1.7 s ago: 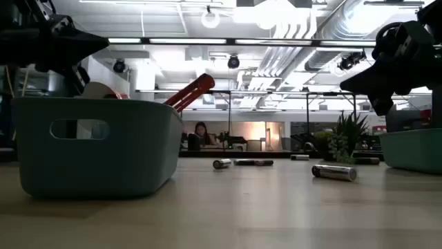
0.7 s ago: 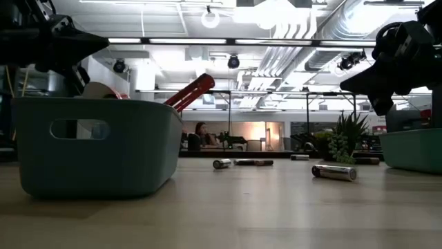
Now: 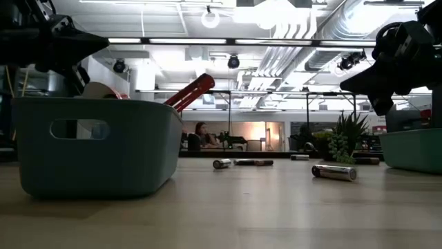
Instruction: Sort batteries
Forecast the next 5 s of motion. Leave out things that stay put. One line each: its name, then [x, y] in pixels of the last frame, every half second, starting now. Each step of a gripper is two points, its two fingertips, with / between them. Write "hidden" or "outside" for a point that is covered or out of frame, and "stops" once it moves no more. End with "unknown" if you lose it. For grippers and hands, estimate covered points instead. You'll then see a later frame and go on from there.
robot's left gripper: [108, 41]/[108, 41] [108, 41]/[108, 41] [114, 26]/[114, 26] outside outside [149, 35]/[149, 35] [143, 108]/[144, 103] [144, 156]/[148, 158] [139, 170]/[141, 173] [169, 96]/[169, 96] [136, 63]/[131, 56]
robot's right gripper: [340, 88]/[340, 88] [340, 88]/[340, 88] [340, 88]/[340, 88] [340, 88]/[340, 88] [344, 9]/[344, 9] outside outside [269, 2]/[269, 2] stops

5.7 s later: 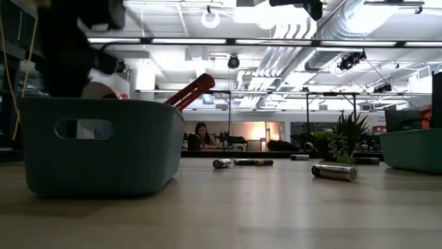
silver battery: [334, 173] [334, 173] [334, 173] [334, 173] [334, 173] [334, 173] [334, 173] [334, 173] [334, 173] [334, 174] [202, 61]
robot's left gripper: [71, 123]/[76, 123] [83, 133]/[89, 137] [94, 144]/[100, 147] [98, 160]/[104, 164] [116, 133]/[116, 132] [126, 56]/[126, 55] [147, 79]/[136, 68] [163, 50]/[156, 34] [135, 30]/[134, 14] [74, 69]/[63, 49] [29, 114]/[22, 95]
robot's right gripper: [270, 5]/[270, 5] [268, 2]/[268, 2] [269, 3]/[269, 3] [268, 3]/[268, 3] [269, 3]/[269, 3] outside outside [306, 46]/[305, 67] [323, 160]/[329, 160] [345, 195]/[352, 192] [201, 67]/[204, 71]

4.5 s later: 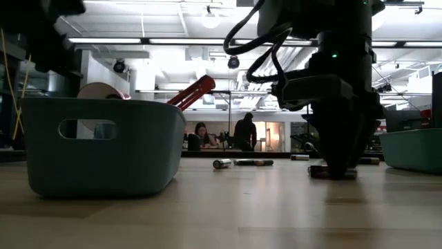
green plastic basket: [103, 148] [103, 148] [100, 147] [99, 147] [97, 147] [96, 147] [96, 147] [144, 148] [168, 149] stops
silver battery: [334, 174] [202, 61] hidden hidden hidden hidden hidden hidden hidden hidden hidden
silver battery: [325, 170] [325, 170] [325, 170] [325, 170] [325, 171] [309, 161] [206, 89] hidden hidden hidden hidden
robot's left gripper: [74, 69]/[63, 49] [29, 114]/[22, 95] [41, 110]/[40, 88] [70, 115]/[76, 97] [76, 116]/[80, 100] [76, 115]/[80, 99] [36, 161]/[38, 147] [100, 180]/[100, 179] [102, 161]/[102, 161] [105, 87]/[105, 87] [91, 87]/[91, 87]
robot's right gripper: [345, 195]/[352, 192] [201, 67]/[204, 71] [155, 28]/[163, 53] [262, 109]/[271, 114] [325, 166]/[319, 161] [326, 183]/[326, 183] [192, 74]/[192, 75] [163, 84]/[166, 91] [221, 89]/[221, 93] [222, 129]/[215, 125] [233, 175]/[224, 169]

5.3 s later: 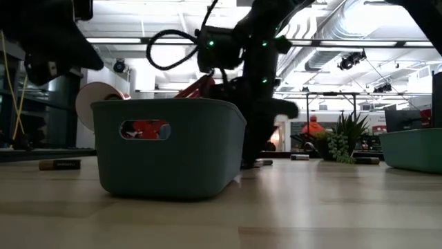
silver battery: [300, 158] [300, 158] [300, 158] [300, 158] [300, 158] [297, 153] [275, 117] [212, 61] [193, 70] hidden hidden
robot's left gripper: [102, 68]/[102, 68] [123, 71]/[123, 69] [125, 79]/[125, 68] [121, 83]/[122, 71] [121, 84]/[123, 71] [121, 84]/[122, 71] [119, 94]/[119, 85] [122, 97]/[123, 89] stops
robot's right gripper: [248, 166]/[247, 166] [203, 46]/[202, 51] [199, 76]/[203, 88] [273, 111]/[277, 109] [295, 146]/[301, 144] [300, 166]/[302, 164] [271, 119]/[271, 119] [199, 41]/[199, 45] [199, 55]/[202, 74] [243, 119]/[245, 120] [249, 152]/[245, 149]

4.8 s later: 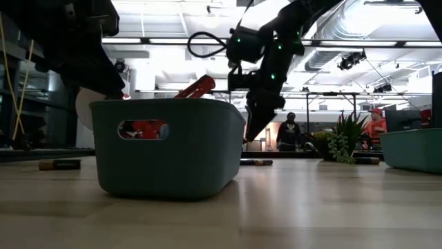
silver battery: [244, 163] [244, 163] [244, 163] hidden hidden hidden [189, 59] hidden hidden hidden hidden
black and copper battery: [264, 163] [264, 163] [266, 163] [274, 163] [282, 164] [289, 164] [291, 164] [288, 164] stops
robot's left gripper: [123, 97]/[124, 89] [123, 97]/[125, 89] [123, 97]/[126, 89] [123, 97]/[126, 89] [124, 97]/[126, 89] [127, 82]/[127, 70] [121, 72]/[119, 57] [83, 54]/[76, 38] outside outside outside
robot's right gripper: [248, 141]/[247, 139] [249, 165]/[244, 160] [244, 157]/[241, 154] [227, 144]/[226, 144] [234, 168]/[235, 167] [217, 115]/[217, 116] [191, 65]/[191, 70] [163, 24]/[170, 51] [187, 46]/[192, 64] [187, 53]/[193, 69] [188, 53]/[194, 69]

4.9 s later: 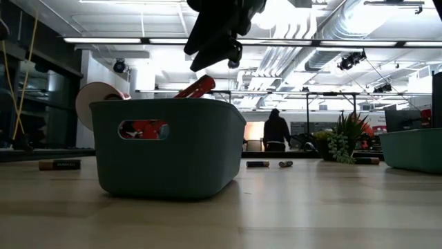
green plastic basket: [432, 151] [432, 151] [432, 151] [432, 151] [412, 150] [357, 148] [285, 146] [258, 147] [231, 148] [226, 149] [226, 149]
black and copper battery: hidden hidden [138, 61] [181, 38] hidden hidden hidden hidden hidden hidden hidden
robot's left gripper: outside [11, 132]/[16, 130] [177, 64]/[179, 61] [195, 48]/[196, 46] [179, 3]/[180, 1] outside outside [174, 30]/[174, 28] [201, 102]/[203, 98] [104, 107]/[108, 99] [61, 151]/[62, 148]
robot's right gripper: [188, 54]/[194, 69] [198, 26]/[202, 46] outside/[234, 6] [368, 52]/[369, 52] [434, 136]/[434, 136] [322, 146]/[322, 146] [211, 146]/[211, 146] [261, 78]/[261, 78] [297, 42]/[297, 42] [296, 44]/[296, 44] [288, 40]/[288, 40]

